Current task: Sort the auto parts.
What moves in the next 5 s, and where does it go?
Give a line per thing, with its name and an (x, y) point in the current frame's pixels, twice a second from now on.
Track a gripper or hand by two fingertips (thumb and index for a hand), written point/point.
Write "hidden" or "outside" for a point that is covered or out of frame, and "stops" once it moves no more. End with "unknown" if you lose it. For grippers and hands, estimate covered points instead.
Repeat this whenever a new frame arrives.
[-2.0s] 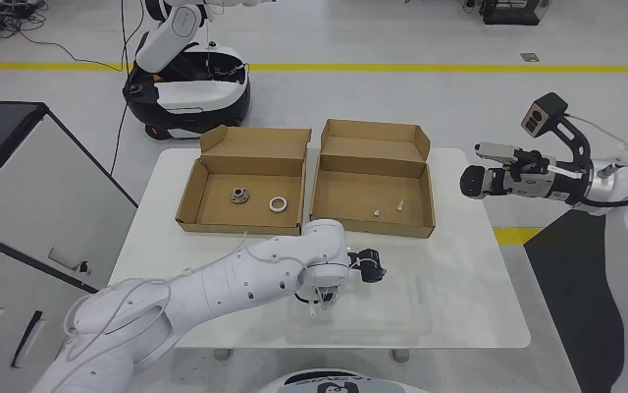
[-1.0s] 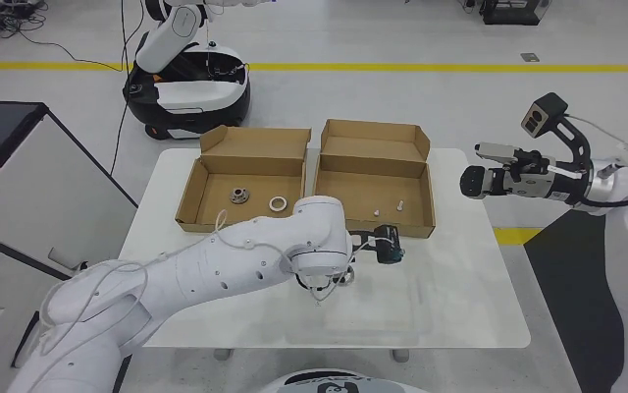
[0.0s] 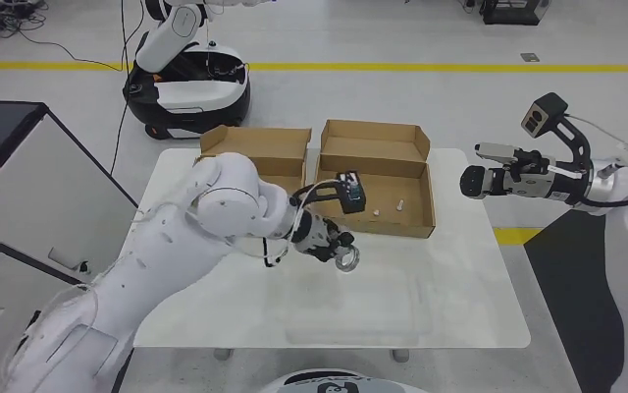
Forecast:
silver metal ring: (346, 257) (339, 261) (336, 266) (308, 244) (233, 206) (226, 197) (264, 205) (232, 189) (273, 202) (253, 194) (262, 191)
robot's left gripper: (347, 249)/(347, 250) (347, 250)/(347, 251) (350, 255)/(350, 257) (338, 232)/(337, 233) (265, 187)/(263, 188) (228, 172)/(226, 174) (306, 194)/(305, 196) (250, 168)/(248, 169) (306, 192)/(305, 193) (277, 179)/(275, 180) (276, 179)/(274, 180)

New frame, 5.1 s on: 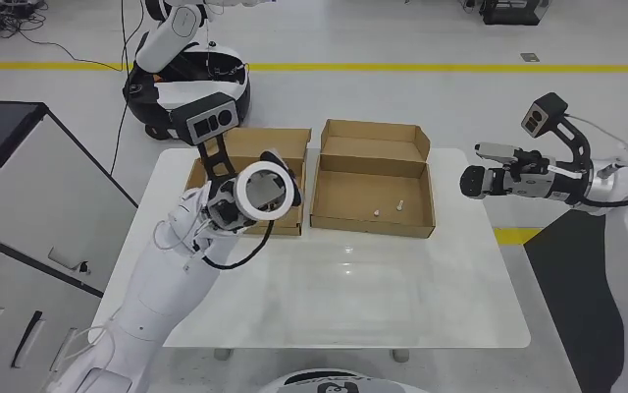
silver metal ring: (264, 191) (327, 213) (336, 211) (323, 200) (302, 193) (282, 186) (263, 180) (245, 185) (227, 194) (223, 199) (224, 202)
robot's left gripper: (288, 176)/(286, 178) (349, 212)/(348, 213) (344, 200)/(344, 201) (326, 196)/(326, 196) (311, 192)/(311, 192) (275, 185)/(276, 185) (253, 178)/(254, 178) (225, 185)/(226, 185) (215, 195)/(216, 195) (213, 198)/(214, 199) (214, 203)/(215, 203)

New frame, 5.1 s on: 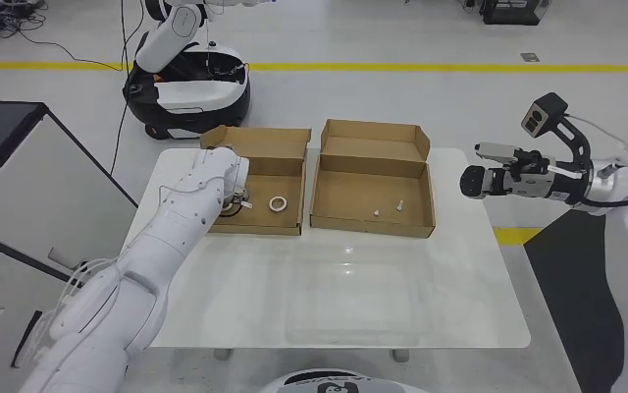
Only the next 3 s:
robot's left gripper: (214, 202)/(216, 203) (202, 197)/(227, 201) (194, 181)/(241, 191) (213, 166)/(264, 184) (224, 160)/(265, 187) (219, 153)/(246, 186) (219, 153)/(246, 186)

